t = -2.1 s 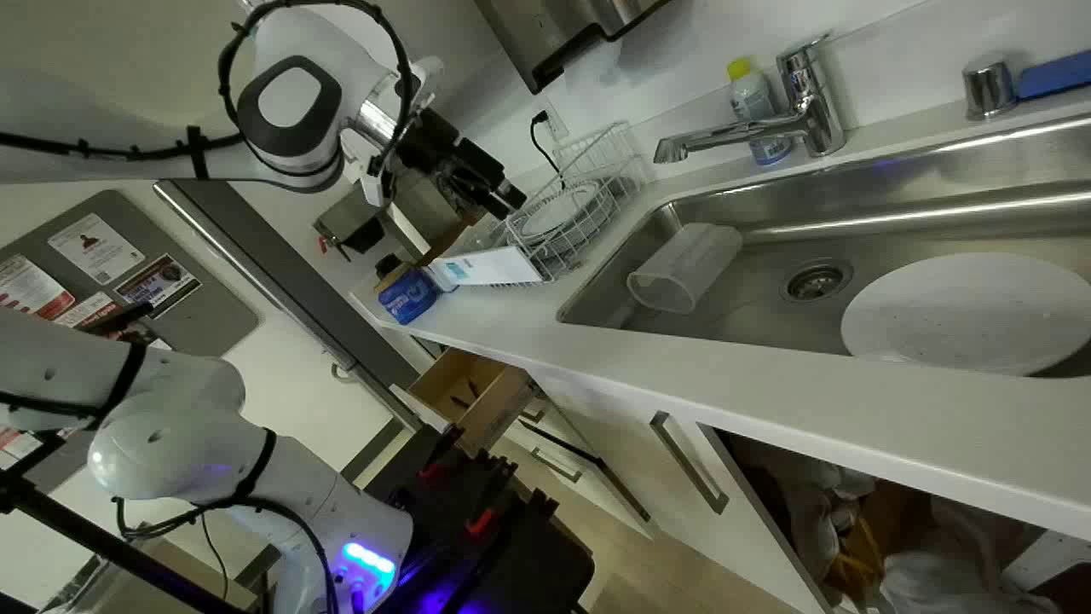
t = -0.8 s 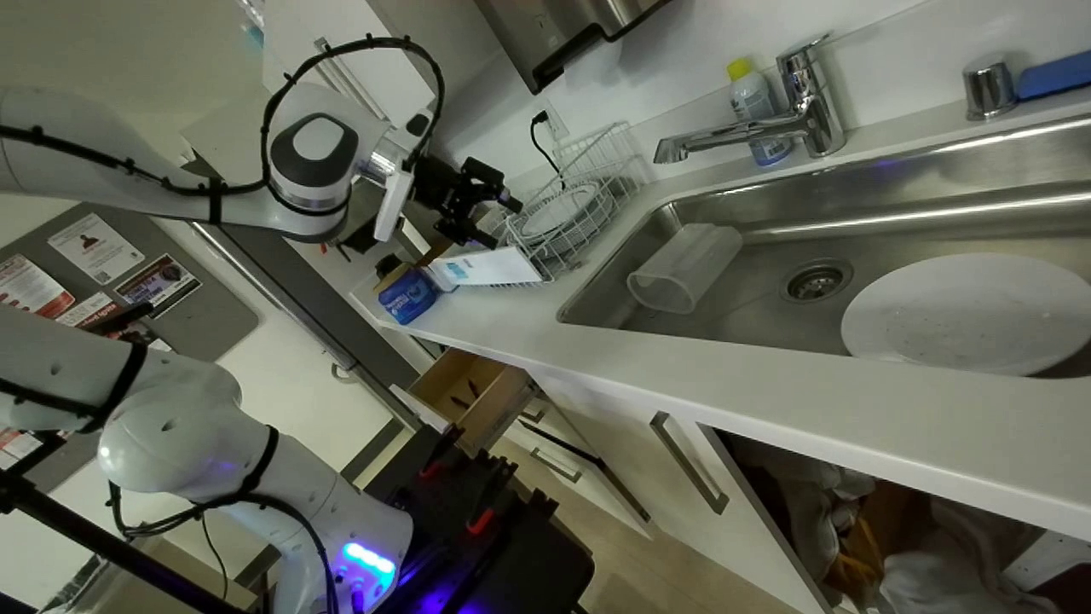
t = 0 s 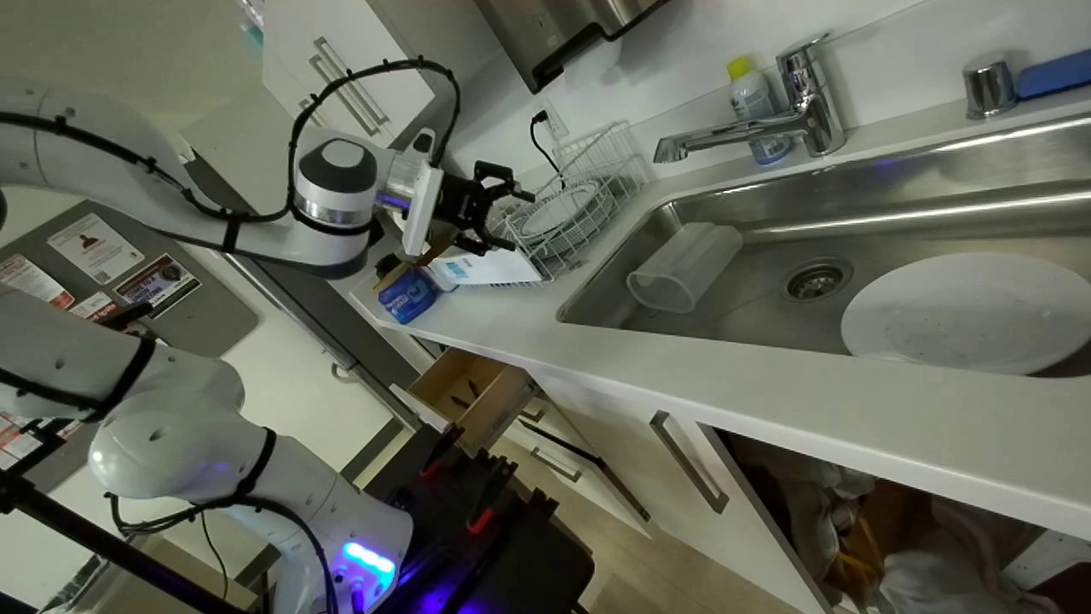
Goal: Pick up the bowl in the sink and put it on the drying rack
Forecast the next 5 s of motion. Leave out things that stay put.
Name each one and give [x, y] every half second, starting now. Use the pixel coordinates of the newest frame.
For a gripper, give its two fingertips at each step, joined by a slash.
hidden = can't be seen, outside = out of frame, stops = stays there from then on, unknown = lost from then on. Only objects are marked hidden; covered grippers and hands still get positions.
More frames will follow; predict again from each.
gripper: [533, 200]/[515, 245] [547, 221]/[530, 268] [552, 226]/[535, 272] [548, 227]/[539, 274] [576, 260]/[567, 303] [594, 273]/[584, 316] [598, 264]/[589, 307] [625, 252]/[619, 295] [642, 259]/[635, 301] [656, 249]/[653, 291] [664, 253]/[662, 276]

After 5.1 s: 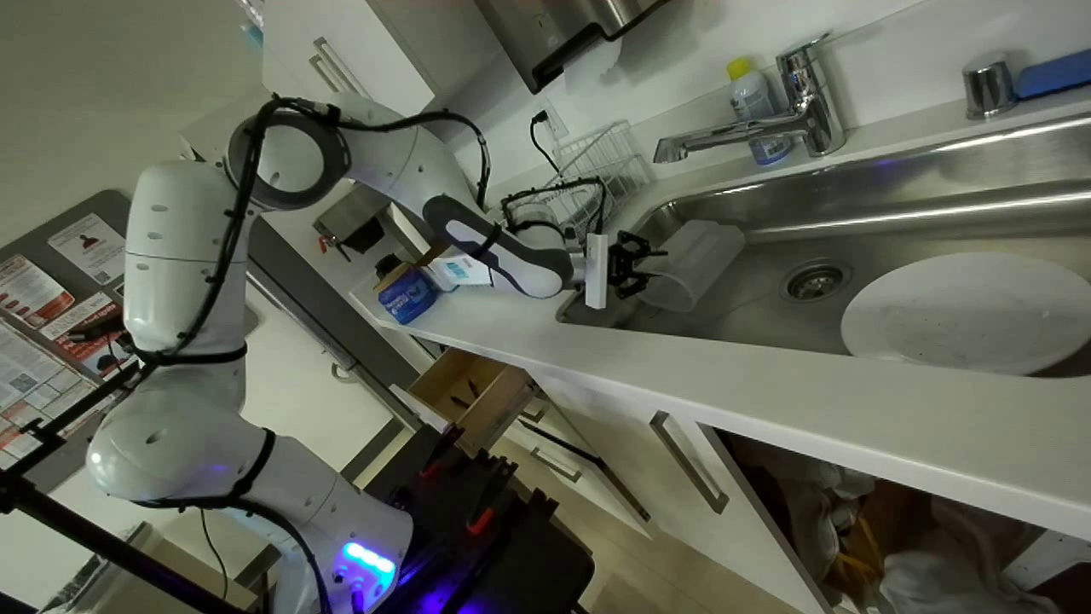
clear plastic container: [689, 264] [689, 262] [671, 265] [645, 271] [610, 260] [565, 221] [518, 184] [476, 188] [451, 204] [449, 209] [461, 191]
gripper: [664, 255]/[663, 275] [665, 255]/[665, 260] [656, 261]/[656, 265] [619, 260]/[619, 265] [577, 245]/[578, 250] [530, 218]/[532, 223] [480, 170]/[483, 175] [441, 177]/[443, 181] [419, 200]/[421, 203] [419, 201]/[421, 205] [430, 182]/[432, 185]

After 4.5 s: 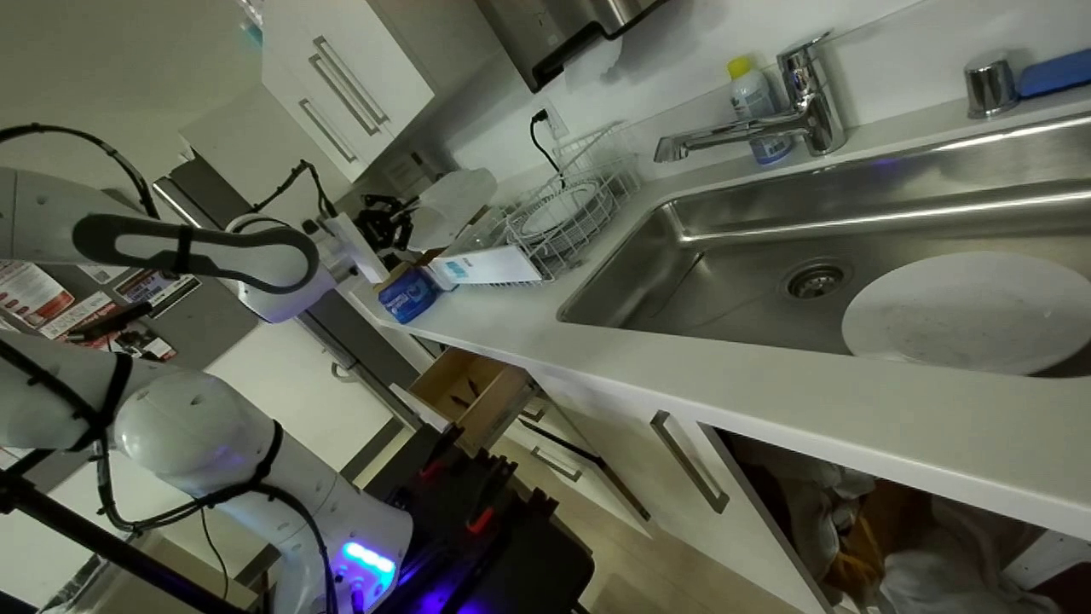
clear plastic container: [448, 210] [460, 192] [485, 184] [514, 183] [536, 191] [547, 206] [535, 215] [528, 222] stops
gripper: [418, 201]/[421, 205] [429, 184]/[431, 187] [453, 172]/[455, 176] [487, 173]/[489, 177] [509, 182]/[511, 185] [513, 188]/[518, 197] [487, 178]/[500, 206] [476, 185]/[484, 219] [473, 202]/[474, 235] [457, 206]/[455, 240] [430, 177]/[430, 217]

